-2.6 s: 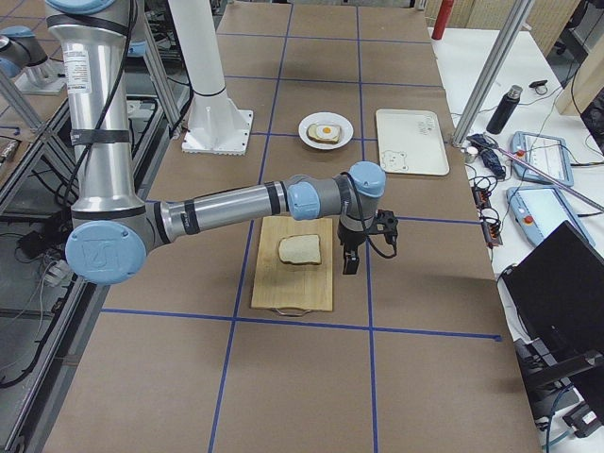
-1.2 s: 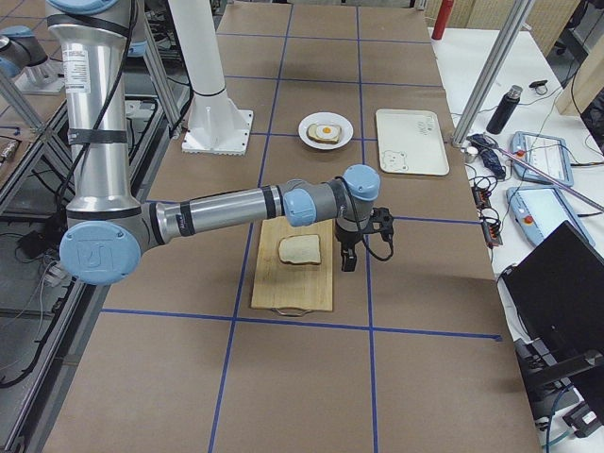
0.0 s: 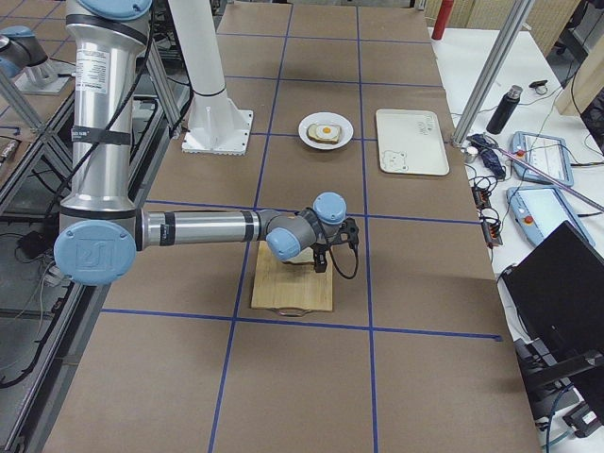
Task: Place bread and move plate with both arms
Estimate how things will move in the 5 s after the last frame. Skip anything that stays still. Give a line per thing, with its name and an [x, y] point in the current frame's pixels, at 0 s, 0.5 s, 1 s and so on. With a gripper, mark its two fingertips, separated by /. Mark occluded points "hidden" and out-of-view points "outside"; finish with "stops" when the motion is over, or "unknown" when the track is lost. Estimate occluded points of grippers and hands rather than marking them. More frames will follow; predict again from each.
robot's right gripper: [314, 243]/[317, 268] [313, 246]/[316, 271] [312, 253]/[313, 261] [312, 249]/[312, 249] [313, 245]/[313, 245] [316, 246]/[316, 252] [314, 248]/[314, 254] [312, 248]/[312, 254] [311, 251]/[311, 252] [315, 232]/[315, 233] [340, 177]/[340, 177]

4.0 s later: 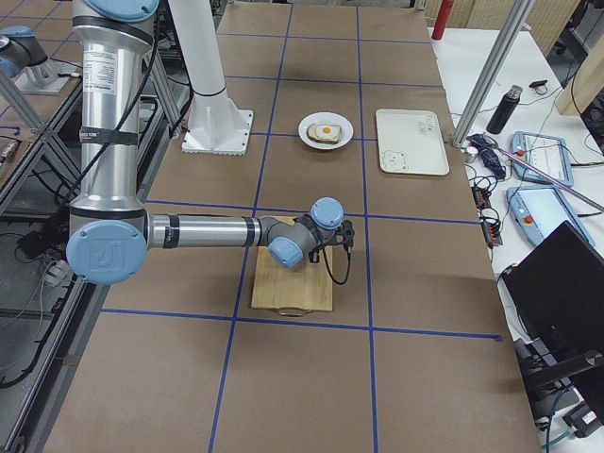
robot's left gripper: outside/[346, 3] outside/[346, 3] outside/[346, 3] outside/[344, 3] outside/[346, 3] outside/[346, 4] [347, 10]/[347, 16] [346, 44]/[347, 47] [335, 82]/[336, 83] [331, 99]/[334, 97] [325, 111]/[329, 108]
robot's right gripper: [311, 252]/[311, 252] [314, 234]/[314, 235] [339, 180]/[339, 181] [342, 132]/[342, 133] [332, 125]/[332, 125] [328, 131]/[328, 131] [329, 132]/[328, 133] [336, 131]/[330, 144] [351, 149]/[345, 171] [359, 176]/[357, 200] [359, 202]/[362, 227]

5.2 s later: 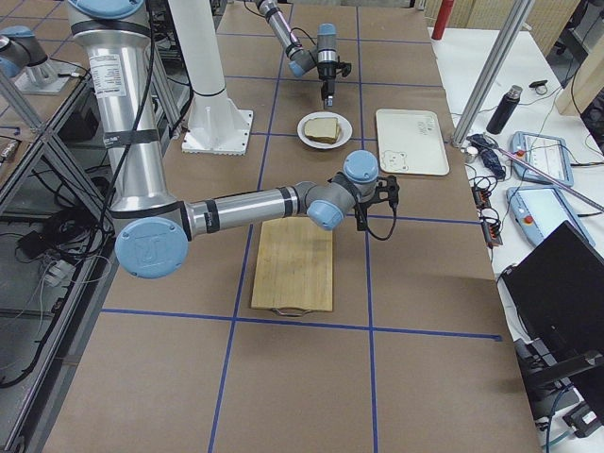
plain bread slice: [322, 128] [322, 128] [326, 127] [330, 126] [339, 124] [372, 123] [406, 121] [413, 120] stops
round white plate: [325, 130] [325, 130] [329, 129] [333, 128] [342, 126] [374, 123] [406, 121] [413, 120] stops
toast with fried egg: [323, 133] [323, 133] [327, 132] [331, 130] [340, 129] [373, 127] [406, 125] [413, 124] stops
robot's left gripper: [324, 114]/[327, 111] [321, 118]/[324, 115] [317, 121]/[320, 118] [317, 121]/[318, 121] [330, 115]/[331, 115] [356, 115]/[357, 115] [384, 119]/[385, 118] [393, 117]/[394, 116] [384, 120]/[392, 114] [362, 98]/[376, 87] [363, 58]/[371, 55]
robot's right gripper: [360, 207]/[363, 233] [361, 210]/[365, 236] [360, 211]/[364, 236] [359, 211]/[363, 237] [358, 213]/[361, 240] [356, 217]/[358, 245] [352, 221]/[354, 248] [352, 221]/[354, 249] [353, 222]/[355, 249] [356, 224]/[356, 251] [362, 232]/[363, 259]

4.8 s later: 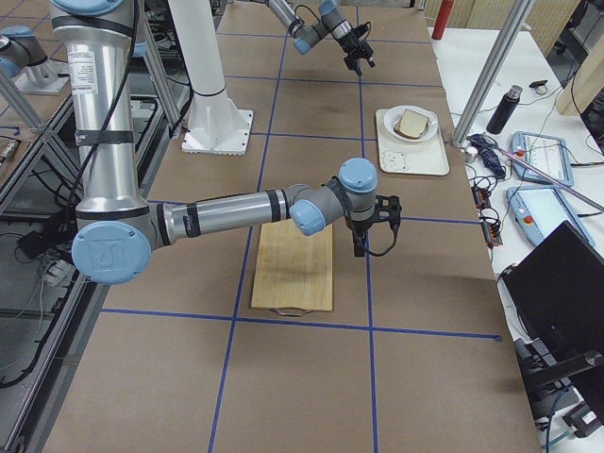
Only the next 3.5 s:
robot's left gripper: [361, 75]/[372, 67] [365, 35]/[369, 41] [359, 9]/[357, 19] [351, 2]/[347, 10] [346, 4]/[343, 11] stops
robot's right gripper: [360, 227]/[360, 254] [362, 236]/[365, 263] [365, 234]/[368, 261] [371, 230]/[374, 257] [367, 239]/[375, 267] [365, 241]/[374, 269] [365, 237]/[374, 265] [366, 232]/[376, 259]

